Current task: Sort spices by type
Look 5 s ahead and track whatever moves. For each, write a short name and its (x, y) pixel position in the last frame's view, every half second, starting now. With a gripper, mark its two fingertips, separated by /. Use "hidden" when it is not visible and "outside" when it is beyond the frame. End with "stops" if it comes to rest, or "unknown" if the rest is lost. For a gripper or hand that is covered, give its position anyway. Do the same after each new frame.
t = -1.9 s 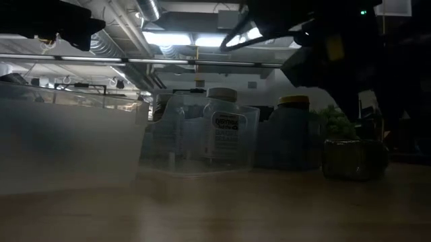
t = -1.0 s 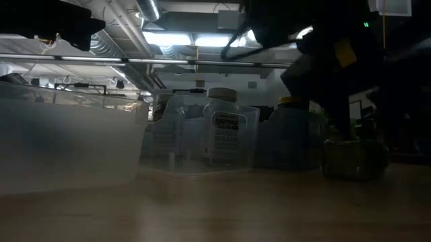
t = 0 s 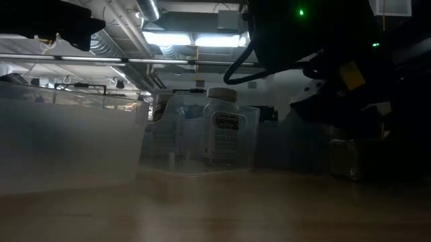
dark green spice jar: (361, 159) (330, 96) (279, 29) (181, 15) (159, 9) (144, 48) (137, 61) (133, 66) (128, 72) (124, 82) (127, 96)
large frosted plastic bin: (69, 140) (69, 140) (69, 140) (69, 140) (69, 140) (69, 140) (69, 140) (69, 140) (71, 140) (79, 139) (82, 139)
robot's left gripper: (104, 25)/(92, 17) (104, 25)/(92, 17) (104, 24)/(92, 14) (126, 13)/outside (158, 10)/outside (141, 27)/(128, 14) (115, 53)/(96, 41) (125, 63)/(110, 54) (120, 84)/(102, 78) (125, 78)/(108, 71) (125, 26)/(108, 15)
robot's right gripper: (427, 173)/(388, 167) (396, 109)/(366, 112) (306, 27)/(297, 46) (189, 9)/(197, 32) outside/(178, 25) (155, 38)/(167, 60) (148, 50)/(162, 72) (140, 53)/(155, 75) (135, 52)/(151, 75) (122, 42)/(140, 69) (124, 43)/(142, 70)

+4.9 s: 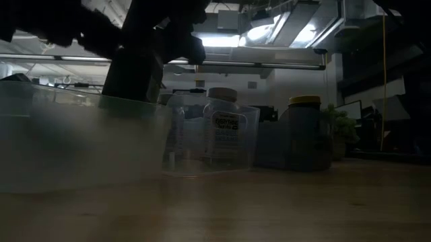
dark green spice jar: (131, 90) (111, 118) (90, 146) (82, 157) stops
robot's left gripper: (126, 37)/(108, 27) (119, 10)/outside outside outside (92, 34)/(81, 26) (100, 52)/(91, 46) (109, 58)/(104, 54) (111, 61)/(108, 58) stops
robot's right gripper: (125, 45)/(141, 69) (119, 38)/(141, 70) (146, 2)/(162, 34) outside outside (303, 3)/(296, 19) (352, 48)/(338, 62) (369, 75)/(350, 87) (376, 50)/(349, 62) (339, 72)/(329, 77) (334, 81)/(327, 87)

